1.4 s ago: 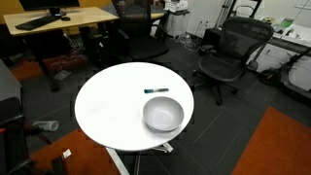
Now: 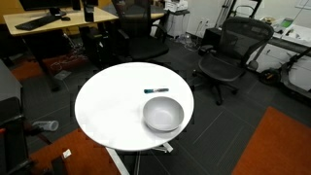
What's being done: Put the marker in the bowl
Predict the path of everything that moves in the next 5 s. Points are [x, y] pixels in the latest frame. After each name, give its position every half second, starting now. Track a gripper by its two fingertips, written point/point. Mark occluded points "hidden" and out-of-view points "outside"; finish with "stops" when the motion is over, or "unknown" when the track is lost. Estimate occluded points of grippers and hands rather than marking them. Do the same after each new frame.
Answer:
teal marker: [156, 90] [156, 90] [156, 90] [156, 90] [156, 90] [156, 90] [156, 90] [156, 90] [156, 90] [158, 77] [162, 72]
gripper: [90, 21]/[78, 10] [119, 51]/[110, 40] [136, 70]/[130, 59] [148, 80]/[144, 69] [155, 87]/[152, 76] [157, 91]/[154, 81] [158, 94]/[155, 83] [157, 93]/[155, 87] [157, 91]/[156, 89] [159, 78]/[158, 76] [162, 73]/[162, 71]

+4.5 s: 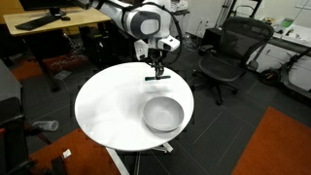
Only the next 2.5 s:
teal marker: [157, 78] [162, 71] [160, 86] [165, 97] [162, 116] [162, 118]
gripper: [158, 79]/[158, 77] [162, 73]/[162, 70] [160, 88]/[160, 85] [165, 99]/[165, 96] [164, 110]/[166, 103] [163, 113]/[167, 98]

